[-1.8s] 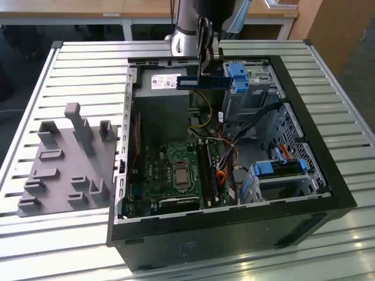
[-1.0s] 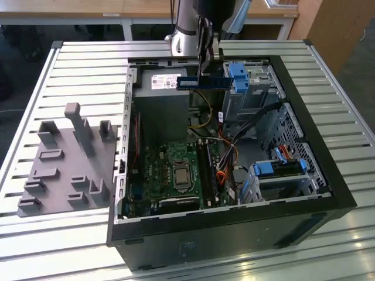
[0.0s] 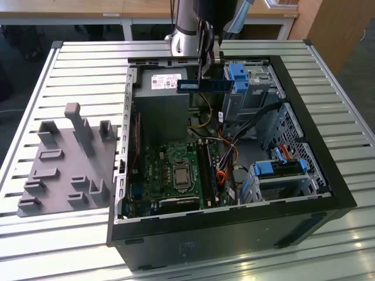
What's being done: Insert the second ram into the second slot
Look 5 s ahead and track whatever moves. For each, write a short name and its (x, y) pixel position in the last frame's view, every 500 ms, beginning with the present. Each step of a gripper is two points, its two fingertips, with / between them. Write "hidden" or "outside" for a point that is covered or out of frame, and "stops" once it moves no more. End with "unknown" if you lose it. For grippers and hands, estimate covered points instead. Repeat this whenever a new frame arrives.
blue RAM stick: (205, 86) (205, 89) (206, 91) (206, 92) (206, 94) (206, 96) (206, 96) stops
black robot gripper: (205, 85)/(205, 83) (205, 87)/(205, 85) (205, 90)/(205, 87) (205, 91)/(205, 89) (205, 92)/(205, 90) (205, 94)/(205, 92) (205, 95)/(205, 93) (205, 96)/(205, 93) stops

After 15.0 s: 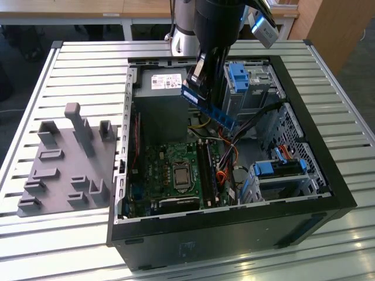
blue RAM stick: (208, 107) (208, 108) (208, 109) (208, 111) (208, 112) (209, 114) stops
black robot gripper: (203, 104)/(205, 102) (203, 105)/(205, 103) (203, 106)/(206, 104) (203, 108)/(206, 105) (203, 109)/(206, 107) stops

